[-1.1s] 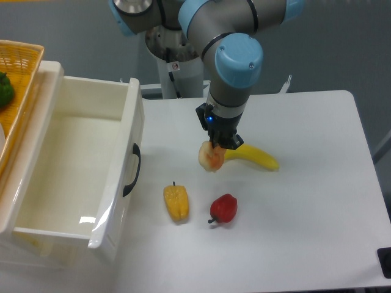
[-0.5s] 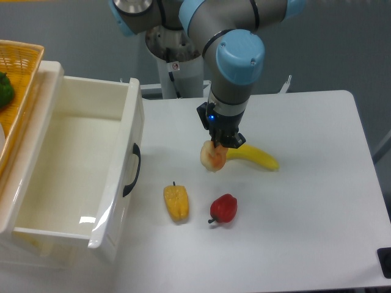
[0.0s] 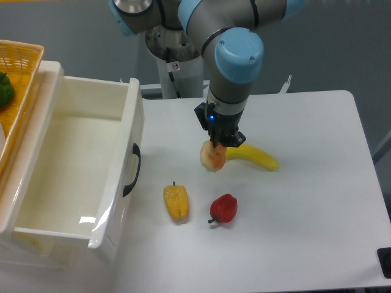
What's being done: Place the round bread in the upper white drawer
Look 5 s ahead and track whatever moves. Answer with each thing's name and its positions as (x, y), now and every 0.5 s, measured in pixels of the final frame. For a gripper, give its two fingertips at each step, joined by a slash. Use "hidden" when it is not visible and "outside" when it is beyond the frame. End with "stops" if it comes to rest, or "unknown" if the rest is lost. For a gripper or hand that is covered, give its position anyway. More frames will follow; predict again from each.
round bread: (213, 156) (212, 156) (209, 154) (195, 146) (170, 136) (139, 131) (109, 125) (92, 127) (78, 125) (74, 121) (90, 129)
gripper: (215, 143)/(212, 141) (213, 142)/(210, 140) (213, 141)/(209, 139) (196, 134)/(192, 133) (172, 120)/(167, 118) (132, 113)/(128, 111) (107, 110)/(102, 107) (98, 114)/(89, 109) (102, 128)/(72, 108) (100, 126)/(65, 101) (101, 126)/(65, 101)

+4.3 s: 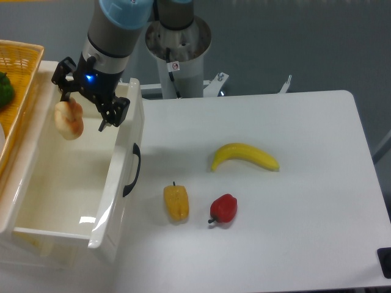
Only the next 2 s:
round bread: (69, 119) (85, 126) (101, 133) (110, 137) (110, 137)
gripper: (100, 127)/(65, 102) (100, 126)/(65, 101) (103, 126)/(67, 102) (130, 131)/(93, 109) (172, 125)/(136, 110)

